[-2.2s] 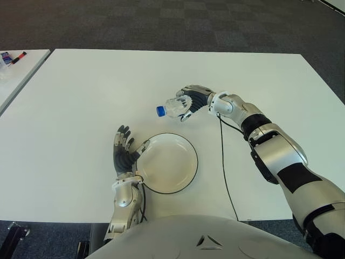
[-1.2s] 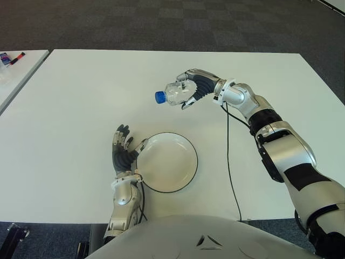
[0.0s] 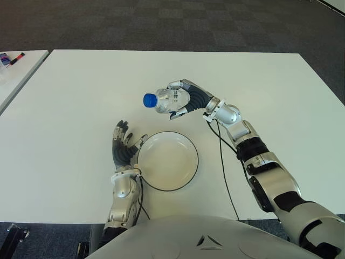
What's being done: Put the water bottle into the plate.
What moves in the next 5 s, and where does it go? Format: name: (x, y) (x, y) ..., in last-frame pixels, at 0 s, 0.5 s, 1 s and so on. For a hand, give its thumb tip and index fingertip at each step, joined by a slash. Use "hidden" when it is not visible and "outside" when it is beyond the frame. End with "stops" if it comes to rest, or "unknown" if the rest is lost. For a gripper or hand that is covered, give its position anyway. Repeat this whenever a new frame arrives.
clear water bottle with blue cap: (172, 101) (173, 108) (176, 118) (176, 124) (177, 122) (179, 124) (184, 125) (185, 127) (184, 128) (183, 129) (180, 133)
right robot hand: (171, 118)/(167, 88) (172, 126)/(172, 94) (176, 134)/(174, 105) (176, 138)/(175, 112) (178, 136)/(178, 111) (179, 137)/(179, 113) (184, 137)/(184, 114) (184, 139)/(186, 115) (184, 140)/(184, 116) (183, 142)/(183, 117) (180, 147)/(178, 122)

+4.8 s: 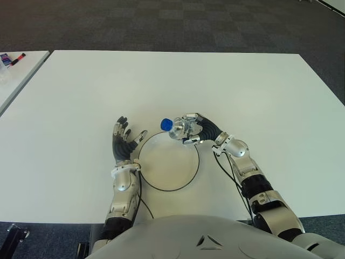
clear water bottle with blue cap: (183, 129) (176, 139) (169, 150) (164, 158) (163, 160) (164, 159) (166, 162) (168, 167) (170, 171) stops
right robot hand: (183, 142)/(182, 118) (177, 154)/(172, 128) (171, 166)/(163, 138) (167, 175)/(156, 147) (167, 177)/(156, 150) (166, 175)/(156, 148) (165, 169)/(155, 140) (165, 163)/(154, 130) (165, 157)/(155, 120) (168, 148)/(160, 110) (172, 139)/(165, 99)

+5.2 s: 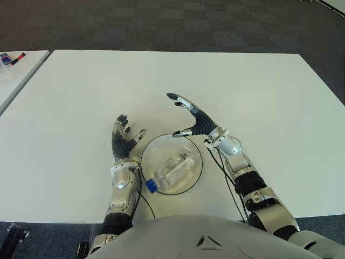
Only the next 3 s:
right robot hand: (173, 135)/(167, 94) (178, 127)/(176, 92) (183, 119)/(186, 89) (190, 116)/(197, 98) (195, 119)/(205, 105) (195, 120)/(206, 106) (193, 122)/(205, 107)

